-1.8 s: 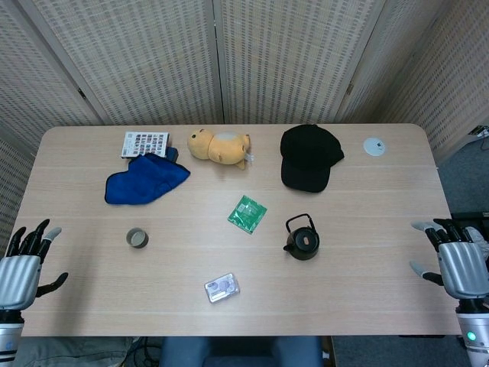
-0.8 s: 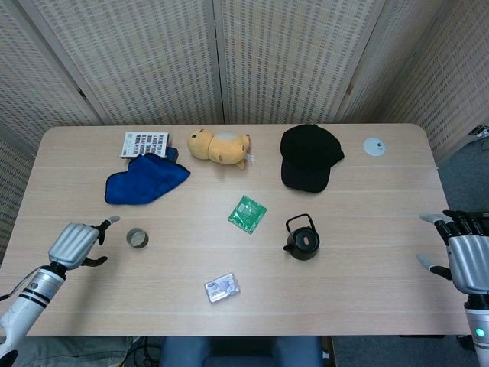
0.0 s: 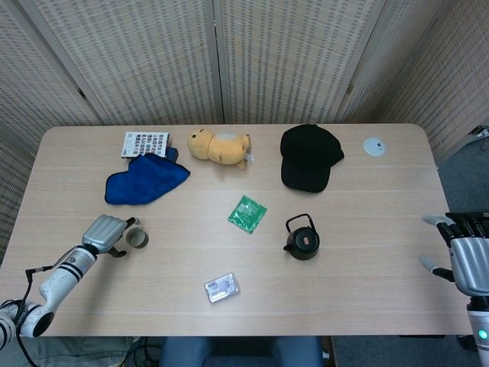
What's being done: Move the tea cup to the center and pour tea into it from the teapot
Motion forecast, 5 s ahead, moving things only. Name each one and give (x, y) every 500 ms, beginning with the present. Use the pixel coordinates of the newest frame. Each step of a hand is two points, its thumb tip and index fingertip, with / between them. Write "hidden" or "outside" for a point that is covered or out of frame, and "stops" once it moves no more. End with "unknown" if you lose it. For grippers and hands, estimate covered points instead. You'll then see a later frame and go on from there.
small grey tea cup: (138, 238) (138, 238) (137, 238) (140, 239) (159, 242) (190, 246) (210, 244) (220, 239) (224, 236) stops
left robot hand: (125, 253)/(139, 222) (130, 250)/(141, 224) (133, 250)/(143, 226) (137, 251)/(147, 228) (155, 253)/(167, 230) (184, 257)/(198, 234) (204, 253)/(219, 232) (214, 248)/(228, 227) (218, 245)/(233, 223) (216, 243)/(235, 214) (182, 231)/(196, 193)
right robot hand: (420, 257)/(423, 218) (420, 258)/(423, 219) (423, 258)/(425, 221) (423, 258)/(425, 222) (423, 258)/(423, 222) (425, 259)/(425, 221) (428, 259)/(430, 222) (431, 259)/(432, 221) (434, 260)/(436, 222) (434, 260)/(436, 222) (430, 258)/(432, 219)

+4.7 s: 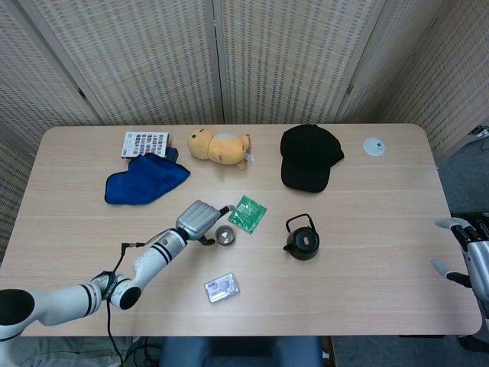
left robot hand: (214, 242)/(235, 209) (160, 231)/(169, 191) (109, 245)/(110, 204) (97, 259)/(97, 218) (94, 262)/(94, 223) (92, 263)/(92, 225) (89, 265)/(89, 227) (88, 265)/(88, 228) stops
right robot hand: (432, 260)/(435, 222) (426, 256)/(426, 219) (406, 255)/(402, 219) (385, 255)/(376, 219) (347, 247)/(335, 219) (317, 234)/(305, 212) (303, 227)/(292, 209) (301, 226)/(291, 213) (300, 226)/(292, 215) (302, 227)/(295, 217) (305, 231)/(299, 221)

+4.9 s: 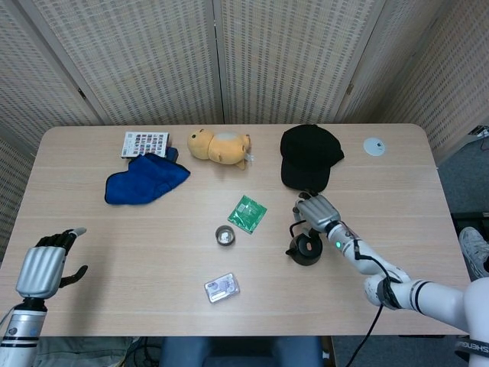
black teapot: (305, 247) (306, 248) (306, 249) (307, 250) (307, 251) (303, 248) (297, 235) (295, 227) stops
left robot hand: (86, 266)/(86, 229) (84, 265)/(83, 229) (82, 266)/(81, 229) (80, 267)/(78, 229) (79, 268)/(77, 230) (78, 267)/(76, 229) (74, 268)/(71, 229) stops
right robot hand: (303, 230)/(297, 219) (310, 236)/(304, 226) (324, 256)/(309, 236) (332, 267)/(306, 231) (329, 271)/(299, 228) (321, 268)/(292, 226) (312, 253)/(287, 213) (314, 243)/(289, 201) (321, 249)/(292, 212) (316, 253)/(294, 218) (309, 256)/(296, 223)

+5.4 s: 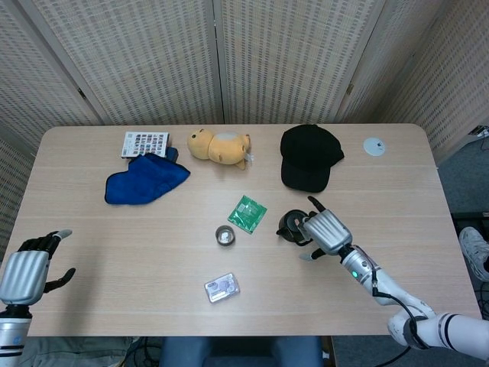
black teapot: (295, 227) (295, 227) (295, 227) (295, 228) (295, 230) (296, 232) (298, 233) (299, 234) (300, 237) (304, 240) (307, 243)
right robot hand: (300, 256)/(296, 222) (297, 255)/(296, 224) (297, 256)/(296, 223) (301, 260)/(297, 223) (306, 264)/(298, 227) (310, 268)/(303, 234) (315, 265)/(305, 235) (311, 252)/(302, 234) (302, 246)/(301, 233) (298, 250)/(307, 234) (298, 251)/(310, 237)

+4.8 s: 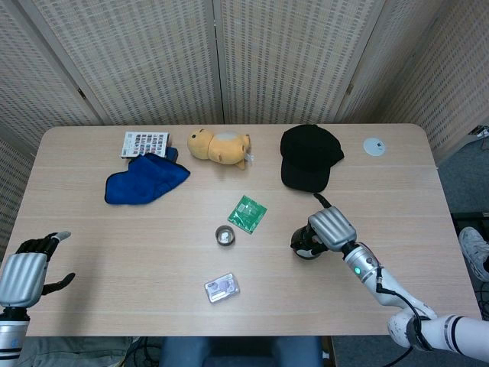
black teapot: (307, 242) (306, 243) (300, 239) (285, 231) (267, 223) (255, 217) (249, 215) (246, 212) (243, 211) stops
left robot hand: (74, 274)/(70, 233) (75, 274)/(71, 233) (74, 274)/(69, 233) (72, 275)/(68, 234) (76, 276)/(75, 235) (83, 276)/(83, 235) (83, 277)/(83, 236) (79, 279)/(78, 238) (75, 281)/(74, 239) stops
right robot hand: (297, 252)/(310, 236) (297, 247)/(309, 237) (292, 235)/(303, 232) (275, 226)/(286, 223) (253, 221)/(261, 216) (237, 217)/(245, 212) (229, 220)/(237, 213) (224, 223)/(231, 214) (221, 224)/(228, 214) stops

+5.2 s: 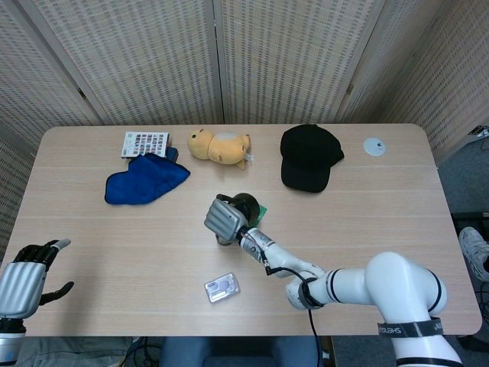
black teapot: (242, 209) (242, 208) (241, 208) (242, 209) (243, 208) (243, 208) (242, 208) (241, 210) (247, 215) (266, 224) (283, 229)
left robot hand: (73, 283)/(70, 241) (72, 283)/(70, 241) (70, 284)/(67, 242) (70, 284)/(66, 242) (69, 284)/(65, 242) (68, 284)/(65, 242) (67, 284)/(64, 242) (68, 284)/(64, 242) (72, 283)/(70, 241) (79, 281)/(78, 239) (82, 281)/(83, 239)
right robot hand: (219, 226)/(226, 214) (219, 226)/(226, 214) (218, 226)/(225, 215) (218, 227)/(225, 216) (219, 227)/(226, 216) (219, 228)/(226, 216) (218, 228)/(226, 216) (217, 226)/(225, 215) (225, 223)/(233, 215) (250, 222)/(260, 216) (271, 222)/(283, 218)

